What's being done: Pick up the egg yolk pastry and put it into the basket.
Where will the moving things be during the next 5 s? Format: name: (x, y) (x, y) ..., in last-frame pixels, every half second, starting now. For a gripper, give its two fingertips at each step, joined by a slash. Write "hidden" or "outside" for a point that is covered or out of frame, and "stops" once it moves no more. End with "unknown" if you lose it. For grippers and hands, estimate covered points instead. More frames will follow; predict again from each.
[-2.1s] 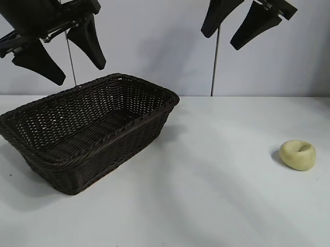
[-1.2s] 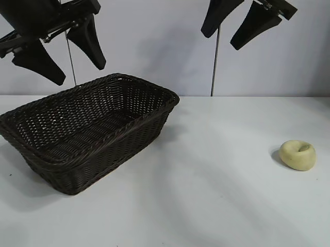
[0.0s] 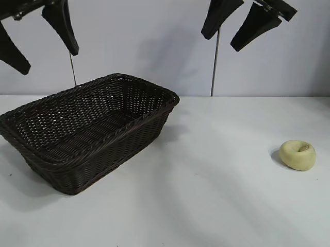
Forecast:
dark wicker basket: (89, 131) (89, 131) (89, 131) (89, 131) (89, 131) (89, 131) (90, 131) (103, 130) (116, 127) (121, 135) (147, 142)
robot's left gripper: (41, 78)/(75, 67) (6, 86)/(45, 78) outside/(27, 117) outside/(20, 107) outside/(35, 128) outside/(29, 150) (16, 177)/(46, 160) (31, 166)/(37, 163) (44, 139)/(49, 136) (51, 138)/(56, 136) (85, 139)/(89, 138)

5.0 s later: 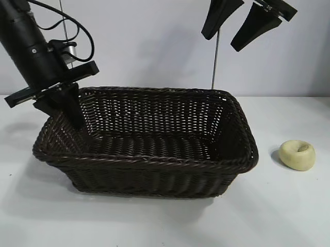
dark wicker basket: (147, 142) (149, 146) stops
robot's left gripper: (81, 139)/(86, 138) (88, 148)/(93, 147) (81, 152)/(101, 146) (69, 115)/(92, 109) (52, 70)/(77, 63) (82, 62)/(105, 47) (89, 64)/(112, 49) (89, 64)/(112, 48) (90, 62)/(112, 47) stops
robot's right gripper: (206, 46)/(225, 55) (206, 46)/(225, 55) (206, 46)/(225, 55) (206, 46)/(225, 55) (206, 46)/(225, 55) (206, 46)/(225, 55) (206, 46)/(225, 55) (212, 50)/(231, 57) (266, 61)/(288, 61) (283, 83)/(306, 84) (295, 118)/(319, 117)

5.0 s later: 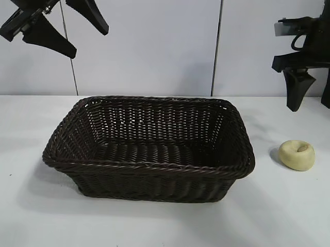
yellow egg yolk pastry: (298, 155) (298, 155) (298, 155) (300, 148) (298, 103) (267, 69) (204, 80) (190, 108) (178, 140) (176, 158) (174, 163)
robot's right gripper: (295, 119)/(319, 118) (287, 154)/(310, 153) (294, 162)/(304, 162) (301, 158)/(302, 158) (304, 102)/(306, 102) (271, 70)/(272, 71) (202, 84)/(203, 84) (177, 132)/(178, 132) (176, 134)/(179, 134) (165, 131)/(191, 132) (176, 72)/(201, 77)

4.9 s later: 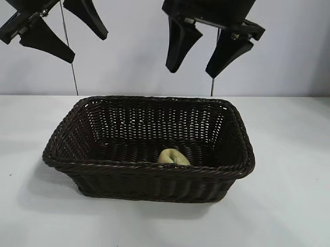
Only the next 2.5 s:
robot's right gripper: (173, 79)/(199, 84) (207, 48)/(232, 56) (232, 41)/(256, 52) (232, 41)/(256, 52) (232, 45)/(256, 55) (233, 64)/(257, 74)

